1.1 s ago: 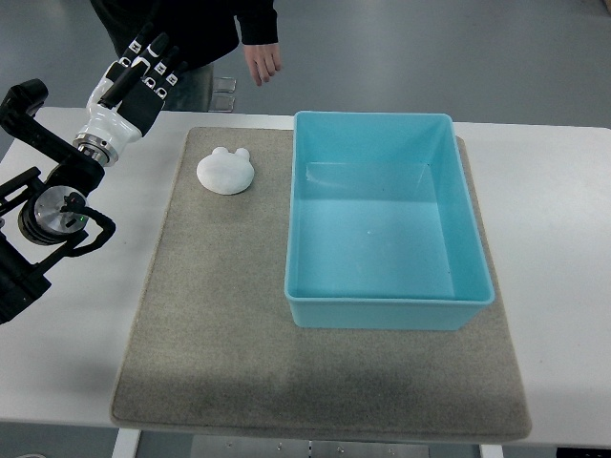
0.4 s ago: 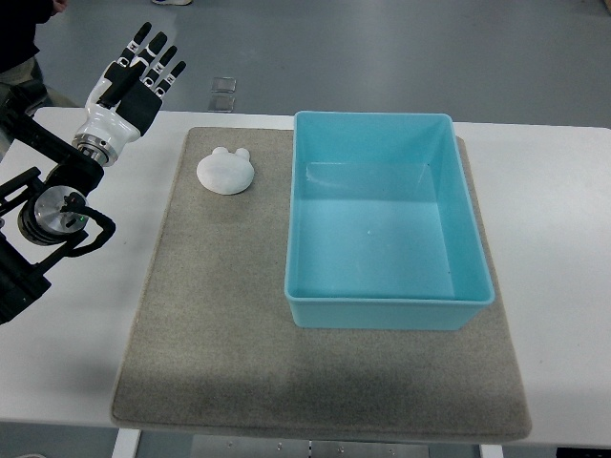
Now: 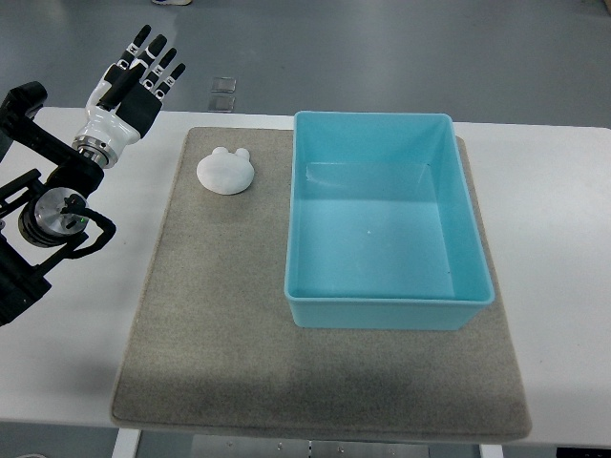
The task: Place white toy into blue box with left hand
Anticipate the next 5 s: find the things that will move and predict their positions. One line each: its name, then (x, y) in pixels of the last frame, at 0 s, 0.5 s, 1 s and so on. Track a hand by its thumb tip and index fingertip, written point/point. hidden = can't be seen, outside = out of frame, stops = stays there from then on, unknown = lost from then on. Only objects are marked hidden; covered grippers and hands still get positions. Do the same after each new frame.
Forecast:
white plush bunny toy: (225, 172) (225, 172) (225, 172) (225, 172) (225, 172) (225, 172) (225, 172) (225, 172) (225, 172) (224, 171) (216, 116)
black and white robot left hand: (162, 36)/(148, 27) (163, 40)/(149, 30) (176, 27)/(161, 17) (174, 24)/(160, 13) (231, 144)/(223, 71) (204, 187)/(223, 110) (202, 194)/(226, 126) (225, 197)/(249, 136) (226, 200)/(254, 143) (231, 195)/(248, 166) (226, 136)/(234, 106)

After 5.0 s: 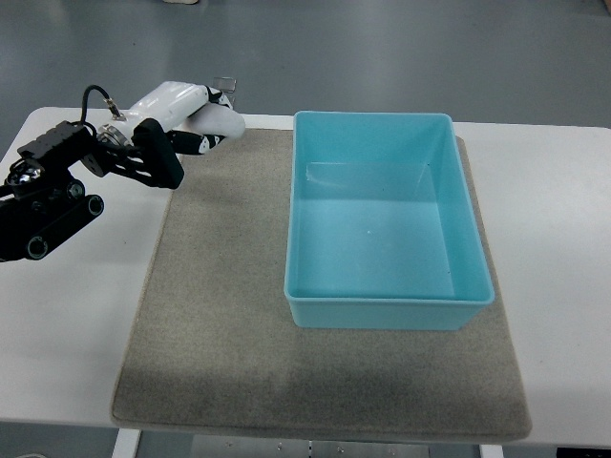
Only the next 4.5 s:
white plush bunny toy: (215, 117) (301, 120) (371, 202) (381, 216) (386, 233) (389, 240) stops
black and white robot left hand: (224, 137)/(232, 108) (308, 142)/(323, 110) (370, 227)/(402, 192) (358, 205)/(387, 151) (326, 114)/(309, 44) (238, 43)/(205, 0) (175, 29)/(149, 16) (152, 45)/(136, 43) (148, 48)/(135, 49) (144, 45)/(132, 45)

